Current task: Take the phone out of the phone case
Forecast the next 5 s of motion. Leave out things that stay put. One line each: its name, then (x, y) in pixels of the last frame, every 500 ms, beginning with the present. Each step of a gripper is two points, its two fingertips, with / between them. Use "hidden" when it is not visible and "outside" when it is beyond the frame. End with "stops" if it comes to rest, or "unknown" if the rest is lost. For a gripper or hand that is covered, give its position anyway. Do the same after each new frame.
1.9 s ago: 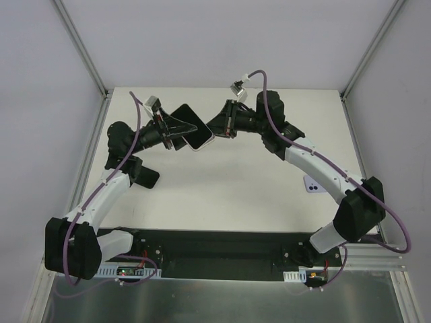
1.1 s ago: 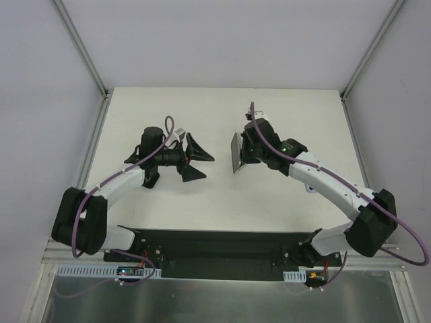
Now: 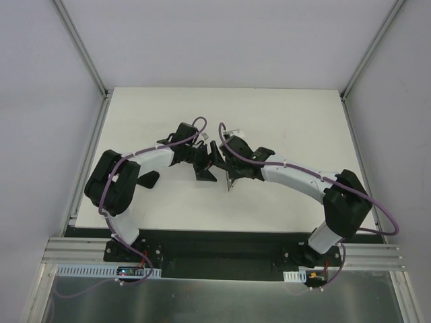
light blue phone with black screen: (228, 172) (224, 172) (221, 169) (220, 165) stops
translucent beige phone case: (230, 172) (225, 172) (223, 169) (221, 165) stops
robot's left gripper: (219, 179)/(230, 169) (205, 184)/(219, 171) (199, 185)/(212, 172) (199, 185)/(212, 172) (207, 175)/(220, 163) (204, 167)/(219, 158) (205, 167)/(220, 161) (202, 166)/(218, 162) (202, 164)/(218, 161) (203, 166)/(219, 163) (206, 168)/(217, 165)
robot's right gripper: (233, 173)/(233, 172) (228, 174)/(229, 173) (223, 172)/(226, 172) (223, 170)/(225, 169) stops

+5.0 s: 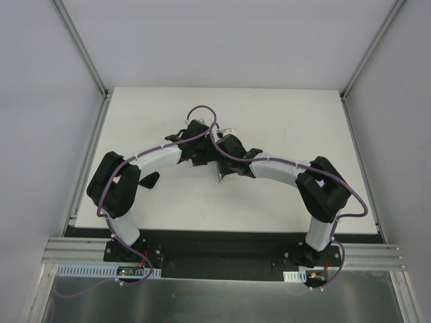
light blue phone with black screen: (218, 164) (218, 167) (216, 168) (216, 169) (215, 171) (215, 175) (219, 178) (222, 180) stops
translucent beige phone case: (219, 164) (218, 167) (217, 168) (216, 169) (216, 171) (216, 175) (219, 178) (223, 180) stops
robot's left gripper: (206, 168)/(217, 165) (204, 170)/(214, 168) (209, 172)/(216, 171) (208, 175)/(213, 173) (208, 175)/(212, 174) (207, 180)/(211, 179) (210, 186)/(213, 185) (213, 187)/(216, 186) (216, 188)/(220, 186) stops
robot's right gripper: (221, 169)/(222, 169) (219, 172)/(220, 171) (220, 173)/(221, 173) (218, 174)/(220, 174) (219, 175)/(220, 175) (218, 179)/(219, 178) (222, 183)/(223, 183) (225, 183)/(226, 182) (229, 182)/(230, 182) stops

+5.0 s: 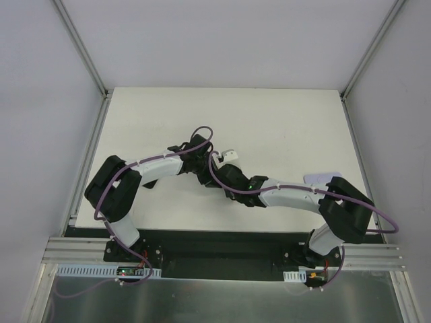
robot's left gripper: (218, 190)/(221, 189) (223, 188)/(225, 187) (224, 188)/(226, 186) (224, 186)/(226, 184) (226, 185)/(229, 184) (226, 187)/(229, 186) (217, 188)/(225, 185) (217, 189)/(223, 186) (216, 192)/(221, 190) (217, 189)/(221, 188) (222, 185)/(225, 184)
robot's right gripper: (229, 184)/(231, 183) (235, 183)/(236, 183) (236, 183)/(238, 183) (236, 182)/(238, 182) (239, 183)/(240, 182) (239, 185)/(240, 185) (234, 185)/(236, 185) (233, 185)/(235, 185) (230, 185)/(234, 185) (231, 183)/(232, 182) (235, 182)/(236, 182)

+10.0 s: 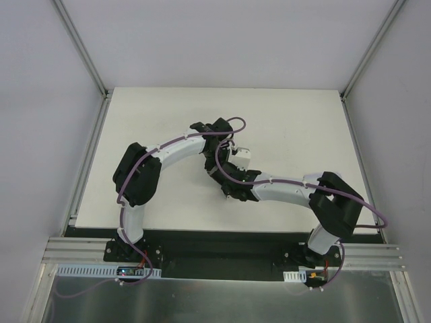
light blue phone with black screen: (223, 180) (224, 182) (203, 186) (197, 178) (197, 145) (196, 133) (200, 131) stops
translucent beige phone case: (225, 180) (226, 182) (233, 183) (246, 174) (265, 147) (266, 140) stops
robot's left gripper: (219, 181)/(221, 182) (220, 182)/(223, 182) (197, 187)/(199, 187) (196, 177)/(198, 177) (192, 132)/(193, 131) (187, 126)/(198, 124) (184, 130)/(201, 127) (157, 164)/(180, 161) (159, 170)/(181, 165) stops
robot's right gripper: (230, 185)/(231, 186) (231, 185)/(232, 186) (237, 189)/(238, 190) (248, 180)/(250, 180) (269, 143)/(271, 144) (266, 138)/(280, 145) (293, 150)/(310, 157) (313, 180)/(330, 193) (322, 168)/(334, 185) (319, 169)/(329, 185) (314, 175)/(323, 192)

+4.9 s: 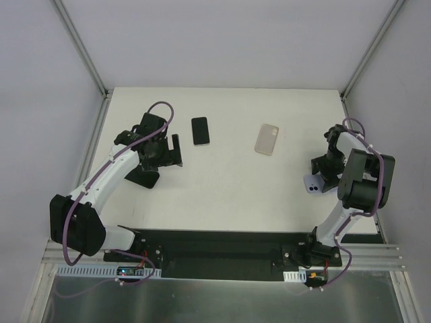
lavender phone: (324, 182) (323, 182) (321, 181) (295, 175) (265, 172) (252, 180) (249, 182) (249, 182) (248, 182) (239, 184) (234, 188)
robot's left gripper: (160, 169)/(182, 165) (159, 168)/(182, 164) (160, 168)/(183, 164) (169, 169)/(190, 165) (191, 167)/(207, 159) (218, 185)/(234, 174) (202, 180)/(216, 167) (200, 182)/(214, 169) (200, 182)/(214, 169) (205, 187)/(221, 177) (215, 181)/(229, 172)
robot's right gripper: (315, 175)/(324, 192) (310, 175)/(318, 191) (309, 175)/(316, 190) (283, 172)/(296, 184) (257, 173)/(272, 180) (247, 180)/(248, 181) (237, 180)/(259, 181) (239, 185)/(261, 186) (243, 185)/(256, 186) (232, 188)/(247, 189) (226, 192)/(241, 192)

